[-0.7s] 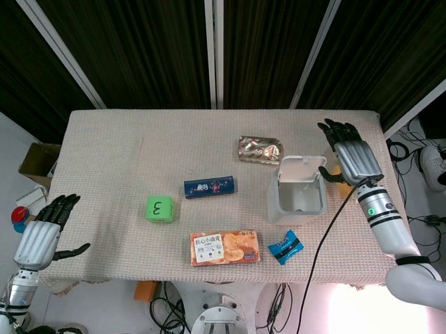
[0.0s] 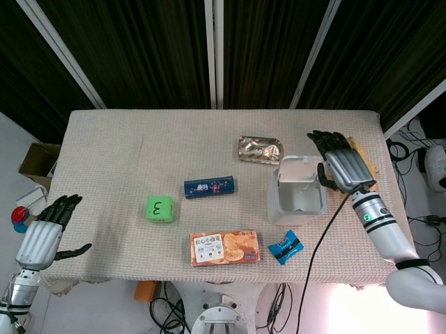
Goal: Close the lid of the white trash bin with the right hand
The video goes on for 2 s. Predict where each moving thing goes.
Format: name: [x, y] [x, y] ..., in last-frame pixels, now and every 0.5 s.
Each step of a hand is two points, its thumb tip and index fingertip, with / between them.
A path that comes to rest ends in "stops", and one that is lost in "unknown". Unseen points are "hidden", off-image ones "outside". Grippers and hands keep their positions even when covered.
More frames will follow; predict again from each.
white trash bin lid: [301, 169] [299, 171] [298, 180] [298, 190] [298, 191]
right robot hand: [321, 164]/[307, 134] [318, 177]/[299, 150] [318, 195]/[296, 169] [316, 210]/[294, 184] [316, 212]/[293, 186]

